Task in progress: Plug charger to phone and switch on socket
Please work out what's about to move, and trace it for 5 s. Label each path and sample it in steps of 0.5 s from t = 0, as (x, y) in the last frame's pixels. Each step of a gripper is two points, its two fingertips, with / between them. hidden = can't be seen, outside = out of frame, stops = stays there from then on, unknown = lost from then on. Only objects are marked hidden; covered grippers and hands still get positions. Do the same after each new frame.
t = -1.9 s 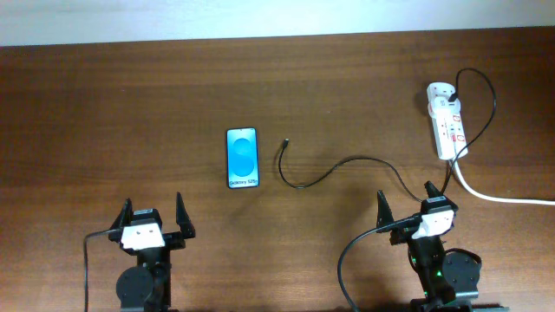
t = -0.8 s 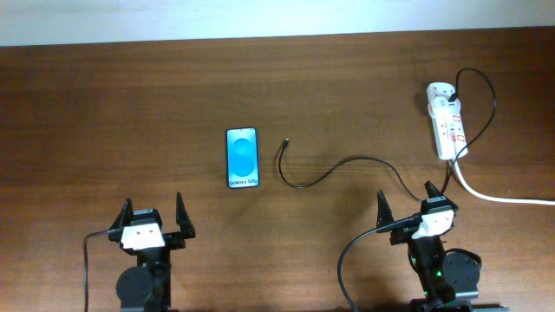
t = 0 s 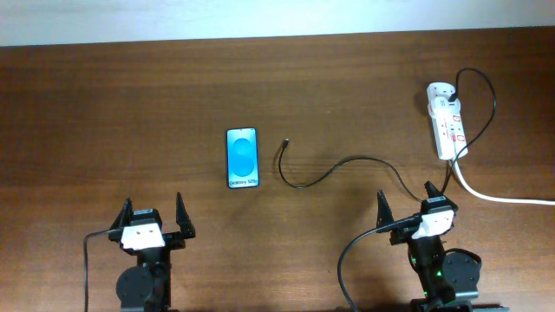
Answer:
robot's left gripper: (130, 203)/(177, 195) (130, 203)/(177, 195) (130, 203)/(177, 195) (130, 203)/(176, 195) (131, 202)/(177, 195) (126, 189)/(177, 185) (152, 120)/(198, 125) (179, 106)/(220, 108) (200, 119)/(241, 117) (218, 156)/(254, 151) (223, 155)/(258, 151)
robot's right gripper: (382, 190)/(427, 182) (382, 190)/(427, 182) (382, 190)/(427, 182) (382, 190)/(427, 182) (380, 191)/(425, 181) (384, 166)/(431, 154) (379, 170)/(426, 152) (377, 146)/(423, 134) (368, 143)/(409, 135) (367, 145)/(409, 138) (365, 146)/(406, 140)

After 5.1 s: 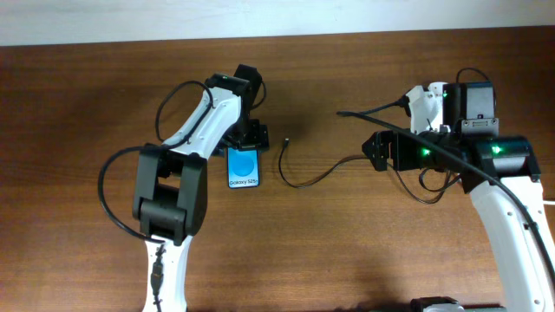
blue-screen smartphone: (243, 158) (243, 158) (241, 158) (240, 118) (249, 110) (259, 103) (270, 90) (271, 91) (250, 104) (251, 111) (264, 115)
robot's left gripper: (223, 156)/(258, 152) (226, 160)/(258, 159) (226, 161)/(256, 160) (226, 117)/(258, 115) (224, 110)/(250, 92) (246, 113)/(266, 86) (265, 106)/(275, 69) (269, 102)/(277, 63) (236, 122)/(248, 91) (246, 126)/(259, 95) (256, 129)/(270, 99)
robot's right gripper: (365, 146)/(405, 140) (365, 146)/(405, 140) (365, 144)/(405, 138) (364, 139)/(404, 135) (329, 136)/(364, 139) (331, 134)/(367, 137) (353, 128)/(389, 138) (350, 126)/(386, 136) (314, 104)/(343, 114) (267, 112)/(285, 119) (270, 112)/(280, 117)

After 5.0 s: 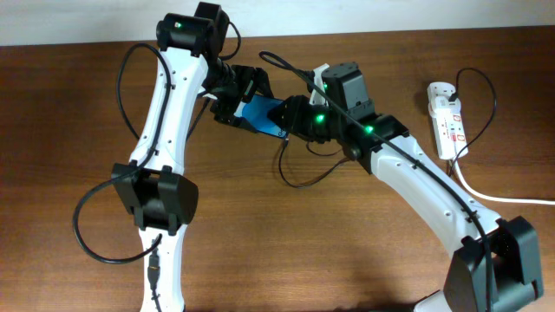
blue-screen smartphone: (264, 115) (264, 115) (269, 117) (356, 84) (345, 43) (314, 35) (307, 38) (303, 39) (285, 43) (228, 79) (224, 95)
robot's left gripper: (256, 129)/(270, 99) (256, 129)/(270, 99) (255, 133)/(272, 94) (272, 105)/(294, 72) (291, 77)/(311, 51) (291, 57)/(309, 24) (294, 34)/(297, 28) (294, 32)/(295, 29) (286, 28)/(287, 26) (223, 73)/(224, 73) (219, 90)/(219, 89)
robot's right gripper: (270, 112)/(280, 117) (267, 117)/(273, 119) (271, 119)/(271, 119) (362, 91)/(362, 91) (349, 53)/(349, 54) (313, 43)/(313, 43) (307, 46)/(307, 47) (305, 45)/(304, 49) (304, 32)/(303, 71) (321, 92)/(345, 110) (291, 131)/(304, 139)

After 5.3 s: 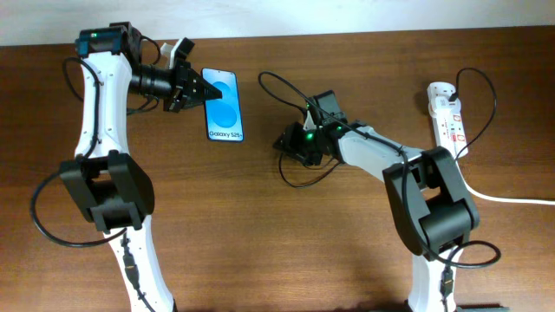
blue-screen smartphone: (222, 105) (229, 95) (235, 84) (246, 74) (261, 67) (266, 68) (266, 67) (266, 67) (271, 68) stops
black charger cable: (393, 167) (394, 165) (395, 163) (389, 160) (377, 157) stops
robot's left gripper: (220, 96)/(221, 95) (220, 95)/(221, 95) (230, 83)/(230, 82) (241, 58)/(241, 58) (261, 57)/(261, 56) (264, 56)/(264, 55) (264, 55)/(264, 55) (264, 55)/(264, 55) (268, 57)/(268, 56) stops
robot's right gripper: (276, 139)/(288, 146) (278, 147)/(278, 147) (296, 121)/(296, 121) (269, 153)/(269, 153) (262, 141)/(263, 141) (270, 134)/(270, 134) (266, 137)/(266, 137) (272, 132)/(272, 132) (271, 133)/(271, 133) (272, 134)/(272, 134) (276, 133)/(277, 133)

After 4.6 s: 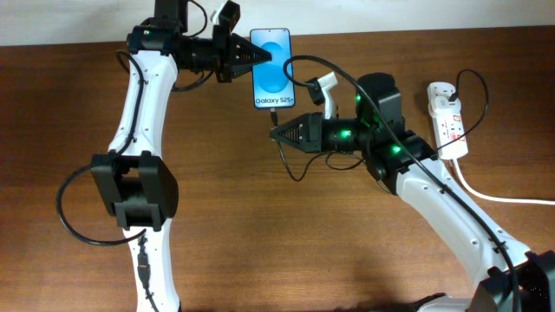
blue-screen smartphone: (272, 68) (272, 68) (273, 68) (274, 68) (274, 67) (281, 72) (265, 110) (259, 133) (257, 138) (254, 140) (253, 140)
black charger cable: (379, 155) (380, 155) (379, 155) (380, 154) (380, 153) (381, 156) (373, 168) (368, 172) stops
robot's left gripper: (271, 57)/(271, 57) (271, 57)/(271, 57) (271, 57)/(271, 57) (272, 58)/(272, 57) (272, 58)/(272, 57) (280, 61)/(280, 60) (261, 101)/(262, 101) (259, 129)/(260, 129) (245, 135)/(258, 130) (209, 119)/(234, 117) (164, 34)/(216, 36)
robot's right gripper: (274, 133)/(274, 133) (280, 132)/(280, 132) (275, 130)/(275, 130) (277, 128)/(277, 128) (278, 126)/(278, 127) (291, 109)/(299, 111) (305, 118)/(317, 125) (312, 135)/(329, 141) (313, 138)/(329, 144) (335, 136)/(363, 141) (537, 89)/outside

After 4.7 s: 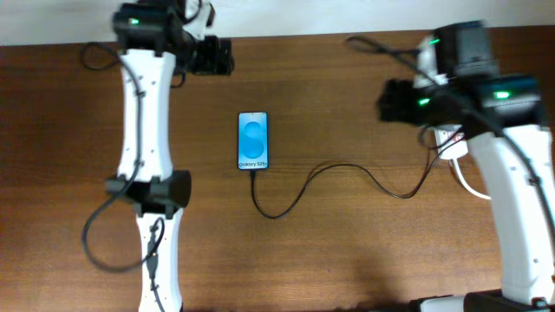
robot's left gripper: (196, 68)/(232, 67) (167, 37)/(218, 38) stops
robot's right gripper: (380, 104)/(417, 110) outside (473, 100)/(498, 120) (470, 107)/(498, 126) (464, 108)/(492, 125) (462, 108)/(490, 125) (461, 109)/(489, 125) (459, 110)/(487, 127) (488, 111)/(514, 139) (470, 69)/(520, 83) (412, 116)/(463, 118)

